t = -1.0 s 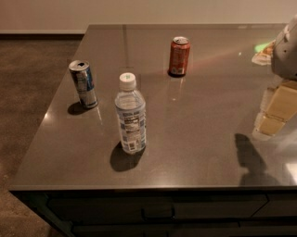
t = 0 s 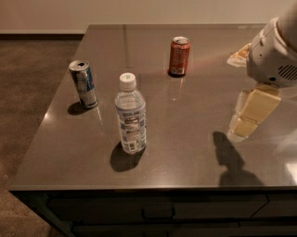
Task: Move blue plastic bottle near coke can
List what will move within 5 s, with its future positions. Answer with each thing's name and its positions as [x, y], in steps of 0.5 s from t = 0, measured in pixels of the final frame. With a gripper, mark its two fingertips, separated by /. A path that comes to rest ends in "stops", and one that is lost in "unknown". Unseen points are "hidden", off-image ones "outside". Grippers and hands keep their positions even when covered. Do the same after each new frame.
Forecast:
clear plastic bottle with blue label: [131, 116] [131, 116] [131, 116] [131, 116] [131, 116] [135, 109] [146, 90] [157, 71] [170, 50] [176, 50] [182, 50]
robot gripper: [233, 138]/[229, 62] [198, 138]/[198, 65] [166, 137]/[169, 70] [150, 138]/[154, 76] [134, 139]/[139, 82] [127, 132]/[132, 82] [136, 106]/[141, 72] [145, 80]/[150, 61] [159, 56]/[162, 44] [165, 54]/[168, 42] [172, 52]/[174, 41]

